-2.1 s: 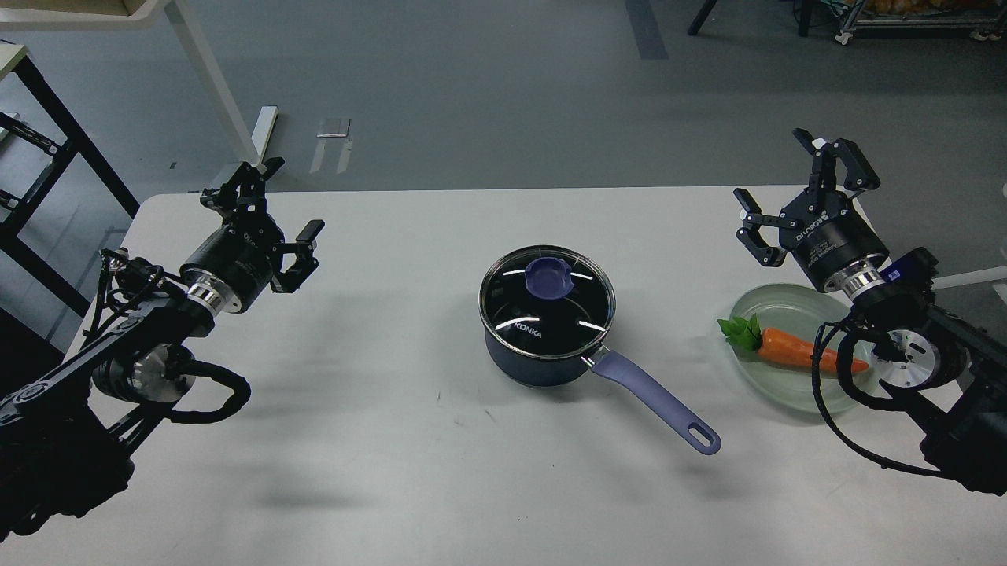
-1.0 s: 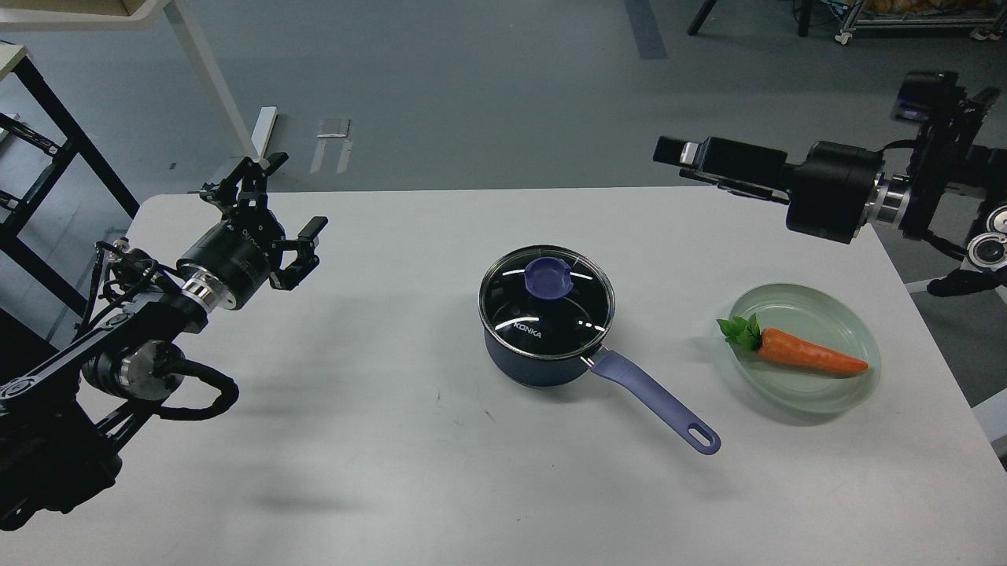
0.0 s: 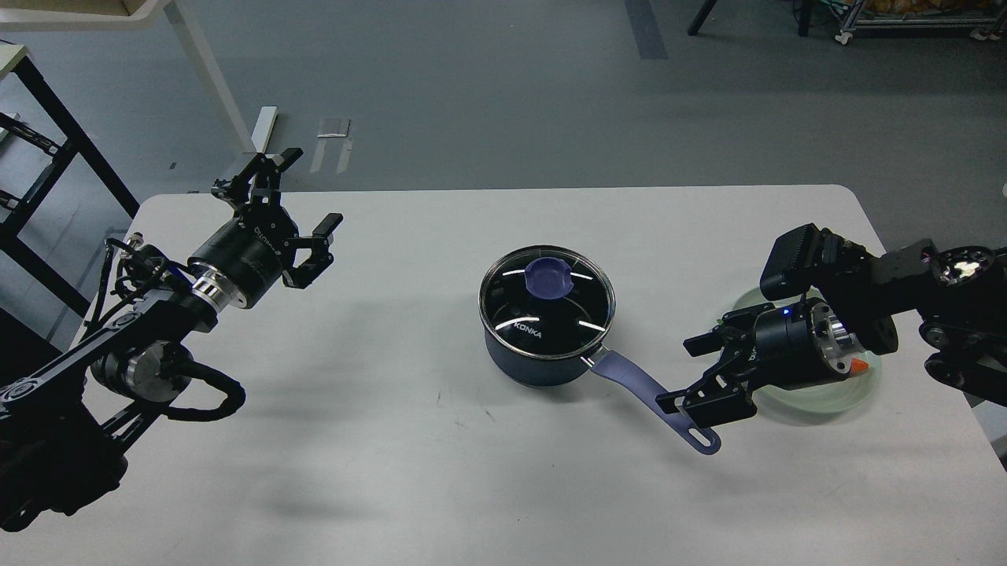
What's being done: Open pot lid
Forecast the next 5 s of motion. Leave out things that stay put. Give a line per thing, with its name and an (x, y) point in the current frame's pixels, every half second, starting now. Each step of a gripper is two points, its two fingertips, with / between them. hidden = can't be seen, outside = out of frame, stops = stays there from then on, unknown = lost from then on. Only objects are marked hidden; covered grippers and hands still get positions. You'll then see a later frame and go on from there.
robot's left gripper: (293, 151)/(332, 210) (286, 146)/(326, 205) (287, 145)/(328, 204) (291, 148)/(331, 208) (374, 140)/(377, 189) (509, 265)/(472, 224) (550, 295)/(520, 237) (561, 307)/(532, 250) (565, 310)/(535, 256) (563, 318)/(539, 273) (563, 298)/(551, 276)
robot's right gripper: (661, 406)/(686, 356) (653, 432)/(674, 387) (646, 431)/(662, 399) (645, 417)/(654, 399) stops

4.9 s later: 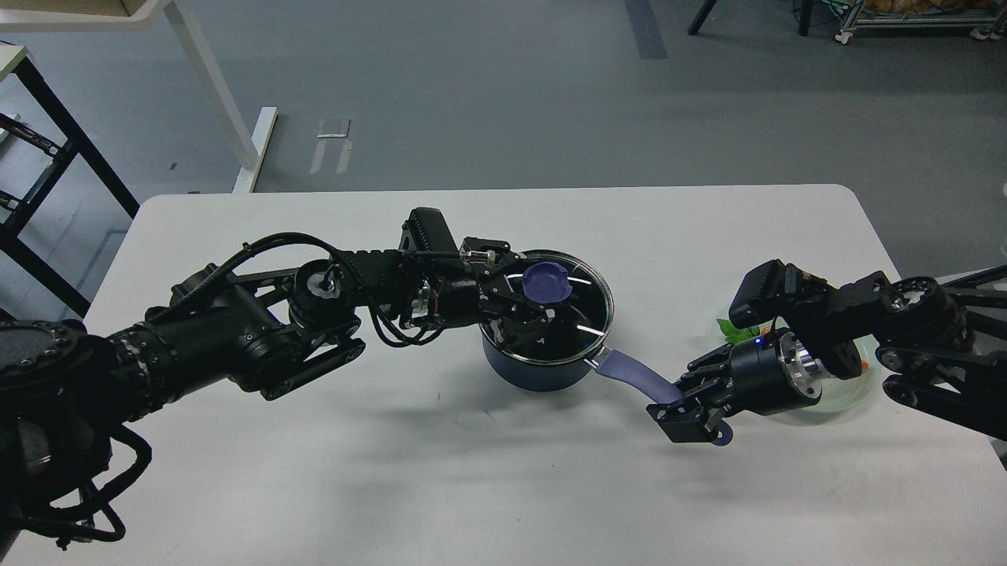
glass lid with blue knob: (546, 308) (470, 255) (371, 268) (311, 335) (265, 390) stops
robot's left gripper: (564, 300)/(550, 275) (539, 255)/(527, 230) (339, 274)/(324, 252) (286, 360)/(269, 339) (273, 378)/(254, 356) (275, 395)/(236, 352) (276, 358)/(233, 331) (177, 109)/(197, 172) (125, 102)/(171, 164) (132, 105)/(177, 168) (141, 106)/(186, 169)
robot's right gripper: (649, 417)/(657, 403) (649, 418)/(657, 403) (647, 417)/(655, 402) (648, 417)/(656, 402) (647, 418)/(655, 404) (647, 418)/(655, 403) (647, 417)/(655, 402) (650, 416)/(658, 401) (649, 426)/(669, 391) (668, 407)/(696, 363) (696, 227)/(727, 215)

